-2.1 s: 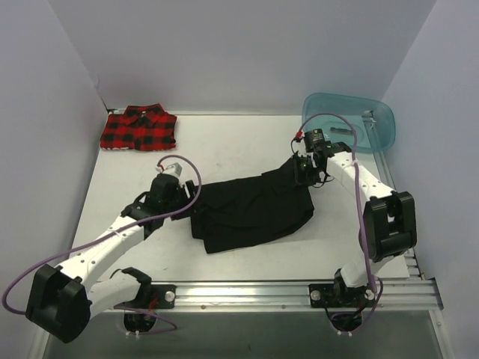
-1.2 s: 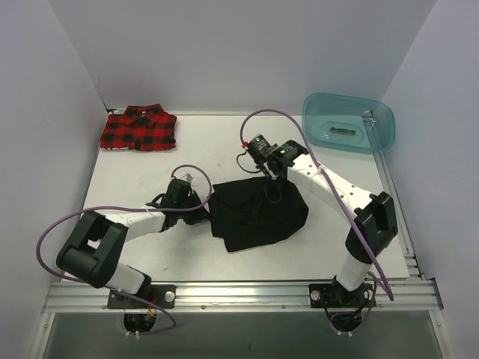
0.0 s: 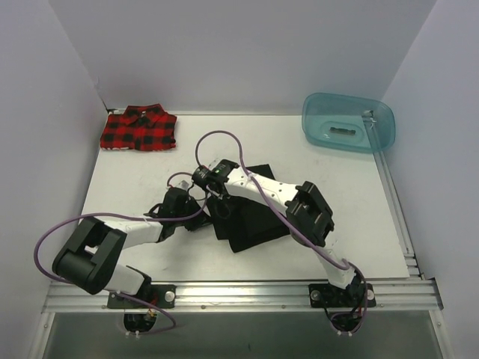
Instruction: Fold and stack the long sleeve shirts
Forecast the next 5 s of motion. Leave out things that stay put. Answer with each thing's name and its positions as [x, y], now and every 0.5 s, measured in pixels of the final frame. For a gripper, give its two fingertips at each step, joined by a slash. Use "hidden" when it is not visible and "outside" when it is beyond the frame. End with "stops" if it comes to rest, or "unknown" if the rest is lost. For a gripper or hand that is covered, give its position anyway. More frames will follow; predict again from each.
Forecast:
robot's left gripper: [213, 220]/[213, 220] [213, 220]/[213, 220] [210, 217]/[211, 216] [201, 192]/[208, 189] [218, 188]/[221, 187] [212, 176]/[216, 174] [230, 200]/[238, 200] [232, 213]/[238, 211] [228, 187]/[236, 185] [228, 192]/[233, 190] [228, 191]/[233, 189]
robot's right gripper: [241, 205]/[252, 196] [233, 207]/[237, 205] [222, 215]/[235, 208] [237, 217]/[246, 215] [225, 234]/[231, 235] [223, 225]/[232, 226] [250, 216]/[256, 218] [265, 229]/[269, 233] [258, 174]/[262, 177] [247, 174]/[251, 179] [269, 161]/[272, 167]

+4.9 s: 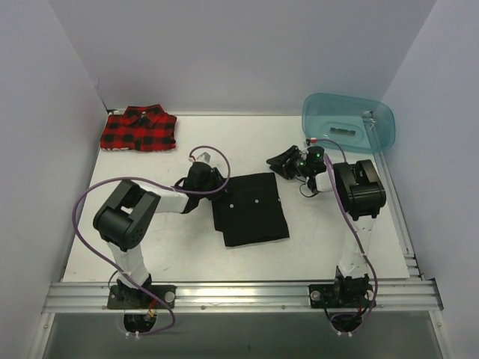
black button-up shirt: [250, 209] [249, 209] [249, 208] [249, 208] [249, 208] [249, 207] [249, 207] [244, 204] [244, 203] [238, 192] [237, 190]
robot's left gripper: [228, 191]/[233, 189] [226, 184]/[234, 181] [228, 237]/[236, 236] [235, 239]/[243, 239] [234, 243]/[242, 243] [218, 211]/[226, 209] [221, 176]/[225, 173] [206, 179]/[211, 175] [219, 208]/[228, 206] [212, 185]/[221, 184] [195, 170]/[212, 167]
robot's right gripper: [267, 162]/[271, 167] [273, 153]/[276, 158] [261, 193]/[265, 198] [260, 194]/[265, 197] [268, 234]/[273, 238] [276, 216]/[282, 217] [276, 219]/[283, 221] [280, 217]/[288, 218] [277, 214]/[286, 215] [247, 240]/[254, 239] [249, 198]/[258, 198]

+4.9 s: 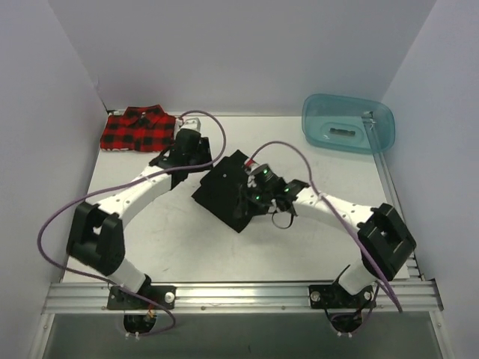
black button-up shirt: [237, 190] [238, 189] [225, 191] [216, 196] [214, 198] [215, 197] [215, 197] [218, 200] [221, 203] [223, 205] [225, 207]
robot's left gripper: [198, 163]/[212, 161] [201, 208]/[214, 205] [196, 198]/[206, 194] [171, 167]/[190, 163] [211, 203]/[234, 216] [233, 223]/[243, 241] [236, 218]/[241, 227] [240, 226]/[240, 226] [244, 227]/[244, 227] [246, 222]/[246, 222] [250, 226]/[252, 227]
robot's right gripper: [235, 214]/[243, 213] [271, 167]/[280, 168] [266, 188]/[274, 189] [242, 223]/[252, 225] [282, 205]/[301, 214] [290, 213]/[309, 222] [294, 212]/[312, 222] [286, 203]/[299, 218] [253, 193]/[264, 212] [239, 193]/[249, 211] [239, 195]/[246, 206]

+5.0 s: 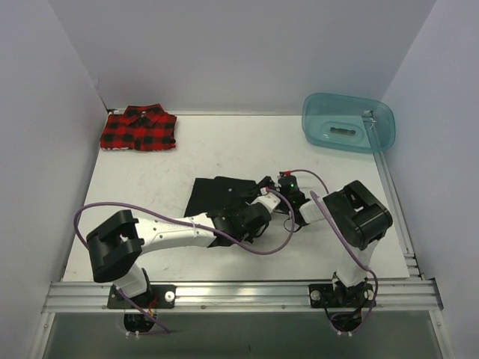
black button-up shirt: [225, 207] [248, 203] [298, 190] [325, 189] [295, 206] [286, 210] [284, 212] stops
robot's left gripper: [250, 226]/[253, 228] [234, 205]/[253, 213] [162, 182]/[184, 180] [158, 192]/[180, 191] [155, 191]/[177, 190] [153, 191]/[175, 189] [154, 190]/[177, 186] [207, 200]/[227, 197] [238, 200]/[255, 198] [246, 202]/[246, 202] [242, 204]/[242, 204]
robot's right gripper: [240, 197]/[246, 207] [265, 204]/[267, 206] [309, 174]/[312, 175] [326, 171]/[329, 170] [268, 206]/[270, 204] [258, 213]/[264, 207] [230, 213]/[247, 202] [283, 202]/[305, 203] [293, 202]/[314, 207] [282, 205]/[300, 209] [248, 219]/[256, 220]

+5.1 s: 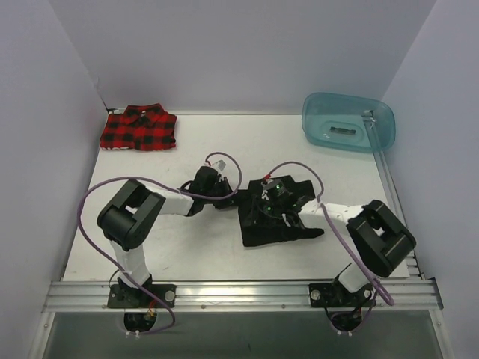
black button-up shirt: [278, 212] [251, 206] [248, 204] [245, 203] [243, 202] [239, 203] [234, 203] [223, 204] stops
robot's left gripper: [240, 204]/[240, 204] [211, 199]/[212, 199] [220, 182]/[236, 180] [219, 200]/[231, 195] [216, 199]/[227, 193] [214, 200]/[225, 194] [208, 201]/[220, 196] [194, 192]/[214, 187] [158, 166]/[179, 157] [156, 161]/[166, 145] [163, 151]/[166, 143]
robot's right gripper: [243, 225]/[250, 226] [230, 214]/[241, 215] [273, 196]/[281, 200] [265, 203]/[270, 208] [268, 202]/[269, 208] [263, 160]/[266, 165] [267, 169]/[272, 174] [254, 217]/[262, 219] [269, 212]/[283, 211] [273, 215]/[288, 213] [273, 218]/[288, 216]

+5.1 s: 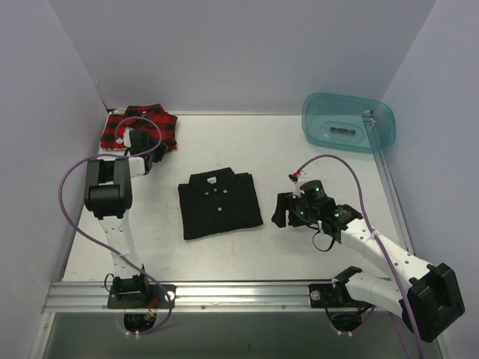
black button-up shirt: [220, 204] [220, 204] [247, 230] [258, 242] [258, 242] [256, 241] [253, 240] stops
red and black plaid shirt: [139, 129] [175, 143] [210, 163] [222, 171] stops
robot's left gripper: [167, 150]/[168, 146] [202, 167]/[202, 167] [240, 194]/[240, 194] [240, 197]/[253, 185] [213, 240]/[234, 236] [215, 260]/[221, 259] [199, 242]/[215, 239] [203, 265]/[219, 261] [211, 265]/[219, 263] [211, 265]/[217, 264] [210, 265]/[215, 264]
robot's right gripper: [273, 219]/[288, 216] [275, 218]/[290, 215] [280, 224]/[295, 221] [287, 225]/[304, 224] [287, 216]/[308, 219] [286, 215]/[306, 219] [285, 214]/[305, 218] [286, 220]/[306, 224] [282, 219]/[301, 224] [274, 215]/[289, 217] [277, 219]/[293, 222]

